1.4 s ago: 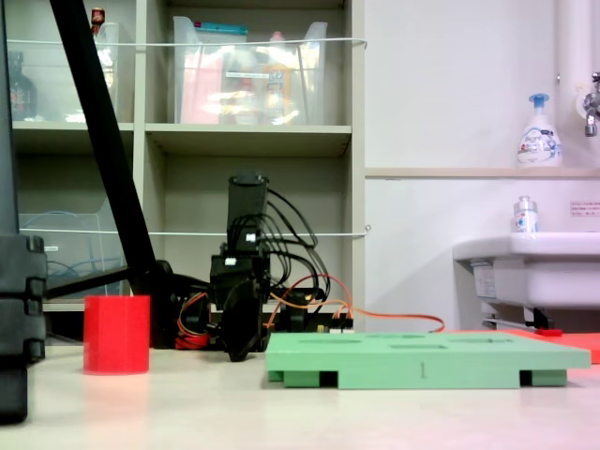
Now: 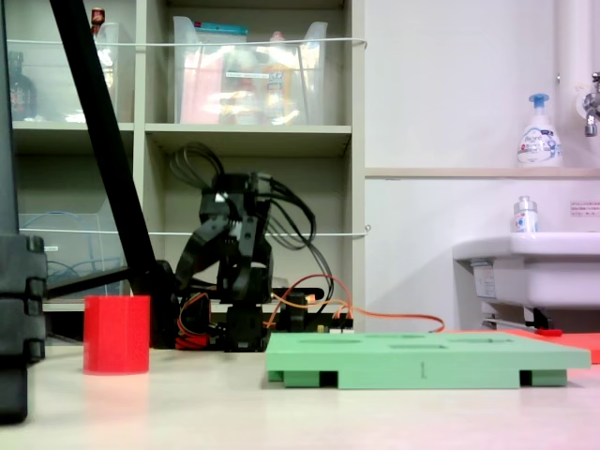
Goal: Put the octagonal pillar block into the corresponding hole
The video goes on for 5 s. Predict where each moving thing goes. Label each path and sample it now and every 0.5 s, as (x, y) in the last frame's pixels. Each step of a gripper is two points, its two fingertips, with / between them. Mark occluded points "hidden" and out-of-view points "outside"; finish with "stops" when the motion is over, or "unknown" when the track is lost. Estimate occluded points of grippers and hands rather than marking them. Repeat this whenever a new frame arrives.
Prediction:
red octagonal pillar block: (116, 335) (116, 335) (116, 335) (116, 335) (121, 335) (125, 333) (145, 293) (213, 270) (303, 277) (379, 285) (395, 297)
gripper: (214, 337)/(236, 321) (198, 243)/(225, 230) (178, 260)/(200, 268) (173, 277)/(181, 302) (172, 289)/(177, 321) (175, 303)/(177, 327) (178, 291)/(183, 306) (231, 246)/(283, 239) (302, 255)/(364, 256) (312, 272)/(371, 276) (327, 286)/(386, 289)

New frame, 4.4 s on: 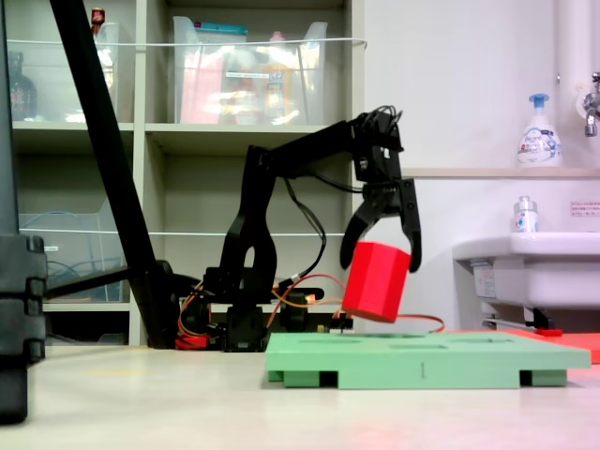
red octagonal pillar block: (376, 282) (392, 295) (399, 303) (400, 307) (400, 312) (396, 319) (393, 326) stops
gripper: (309, 269)/(369, 273) (324, 283)/(382, 286) (335, 294)/(392, 296) (336, 301)/(393, 304) (332, 307)/(389, 311) (311, 311)/(379, 318) (311, 277)/(394, 279) (286, 182)/(341, 139) (241, 308)/(250, 262) (252, 405)/(260, 376) (251, 405)/(259, 380)

